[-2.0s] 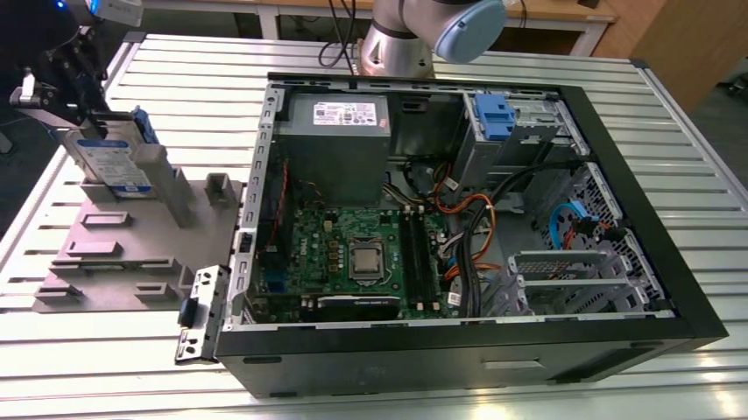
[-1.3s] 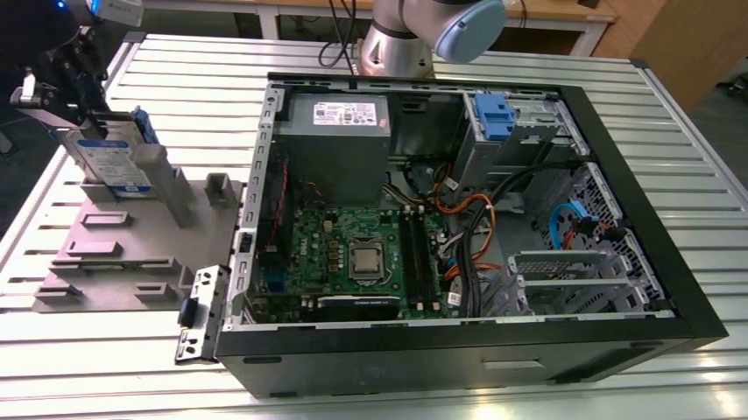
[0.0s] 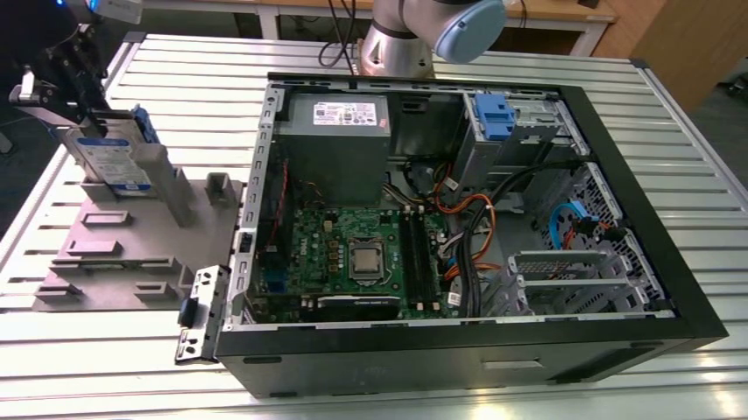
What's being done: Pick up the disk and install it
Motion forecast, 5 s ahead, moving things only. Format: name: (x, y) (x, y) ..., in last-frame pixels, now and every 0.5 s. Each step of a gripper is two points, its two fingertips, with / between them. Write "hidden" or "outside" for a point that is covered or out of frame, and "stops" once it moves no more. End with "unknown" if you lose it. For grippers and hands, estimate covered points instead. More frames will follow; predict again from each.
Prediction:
hard disk in blue caddy: (117, 156) (113, 149) (110, 144) (107, 141) (106, 140) stops
gripper: (110, 140)/(104, 155) (106, 133)/(99, 148) (101, 125)/(94, 140) (100, 124)/(93, 139) stops

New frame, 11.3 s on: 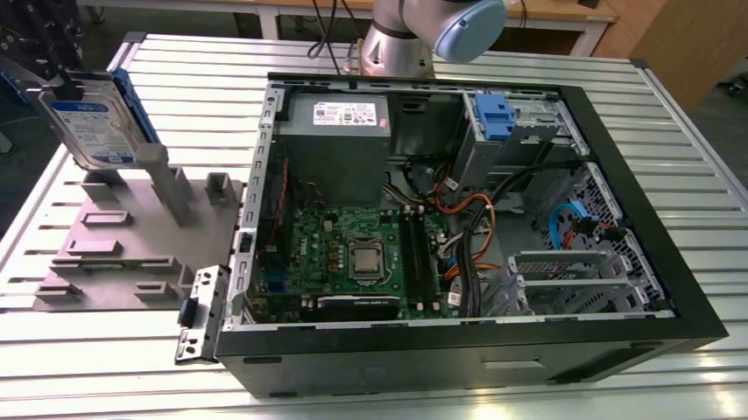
gripper: (88, 104)/(79, 119) (87, 103)/(79, 119) (87, 103)/(79, 118) (86, 102)/(78, 117) (85, 101)/(77, 116) (85, 100)/(76, 115) (84, 99)/(76, 114) (84, 99)/(76, 114) (83, 96)/(74, 112) (80, 93)/(72, 108) (79, 91)/(70, 106)

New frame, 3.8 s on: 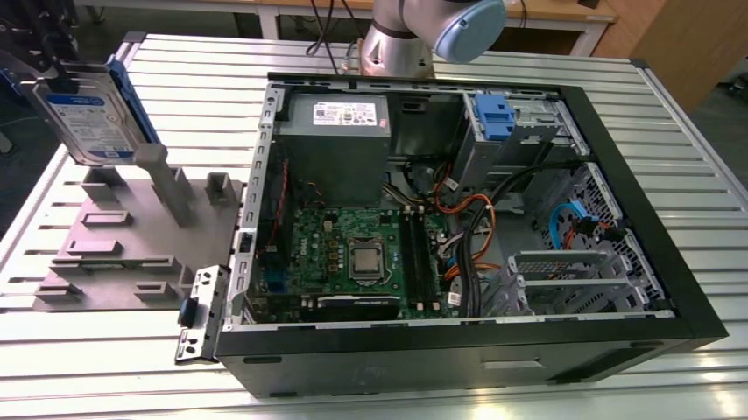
hard disk in blue caddy: (91, 117) (89, 113) (88, 111) (88, 111) (88, 110) (87, 108) (85, 104) (82, 100) (80, 96) stops
gripper: (83, 98)/(75, 113) (81, 94)/(72, 109) (79, 91)/(71, 106) (79, 91)/(70, 106) (79, 91)/(70, 106) (78, 89)/(69, 104) (75, 85)/(66, 100) (73, 81)/(63, 96) (70, 77)/(61, 92) (68, 73)/(58, 88) (66, 71)/(57, 86)

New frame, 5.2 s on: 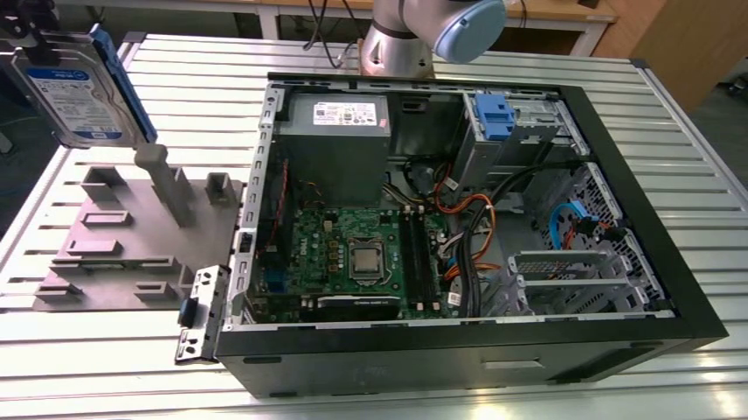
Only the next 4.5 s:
hard disk in blue caddy: (77, 91) (77, 90) (77, 90) (76, 89) (75, 86) (73, 82) (71, 78) (67, 72) (64, 65) (60, 58)
gripper: (66, 71)/(56, 86) (66, 71)/(56, 86) (65, 69)/(55, 84) (65, 68)/(55, 83) (64, 67)/(54, 82) (62, 64)/(52, 79) (58, 58)/(48, 73) (54, 51)/(43, 66) (49, 45)/(38, 60) (45, 37)/(34, 53)

